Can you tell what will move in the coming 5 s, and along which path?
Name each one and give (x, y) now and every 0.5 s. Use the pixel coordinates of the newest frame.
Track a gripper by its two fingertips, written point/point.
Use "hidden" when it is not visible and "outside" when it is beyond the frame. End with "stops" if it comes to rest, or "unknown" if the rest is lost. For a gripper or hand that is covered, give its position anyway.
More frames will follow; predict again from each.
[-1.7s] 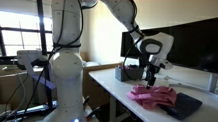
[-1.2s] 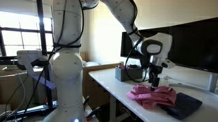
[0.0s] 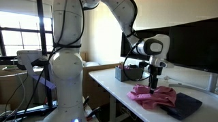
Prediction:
pink cloth: (153, 96) (153, 96) (154, 96) (154, 96) (151, 93) (147, 89) (143, 81) (139, 70) (136, 59) (131, 46) (126, 46)
gripper: (151, 94)/(150, 88) (151, 95)/(149, 90) (148, 99)/(147, 95) (150, 99)/(150, 97) (149, 97)/(149, 96) (144, 86)/(144, 85) (138, 73)/(139, 73) (137, 62)/(138, 62) (130, 49)/(130, 49) (125, 36)/(125, 36) (121, 37)/(122, 37)

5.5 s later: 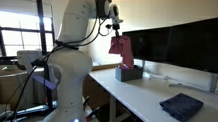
pink cloth: (123, 50) (125, 55) (126, 61) (125, 65) (124, 69) (124, 70) (124, 70) (123, 69) (123, 70) (121, 70) (120, 70)
gray fabric box: (129, 73) (129, 73) (128, 73) (127, 73) (126, 74) (125, 74) (125, 74) (125, 74) (125, 74) (123, 74) (122, 74)
gripper: (119, 42)/(119, 41) (122, 48)/(122, 48) (127, 60)/(127, 60) (120, 75)/(121, 75) (118, 77)/(118, 77) (118, 76)/(118, 75) (120, 65)/(119, 65) (128, 60)/(126, 57) (128, 68)/(127, 65) (123, 78)/(123, 76) (124, 73)/(124, 71)

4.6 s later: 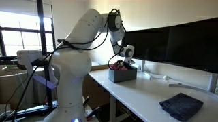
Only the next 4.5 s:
gripper: (123, 78)/(123, 76) (124, 71)/(124, 69) (120, 63)/(120, 61) (118, 66)/(118, 65) (117, 72)/(117, 71) (117, 76)/(117, 75) (117, 75)/(117, 74) (120, 70)/(120, 68) (126, 62)/(125, 59) (135, 61)/(133, 57)

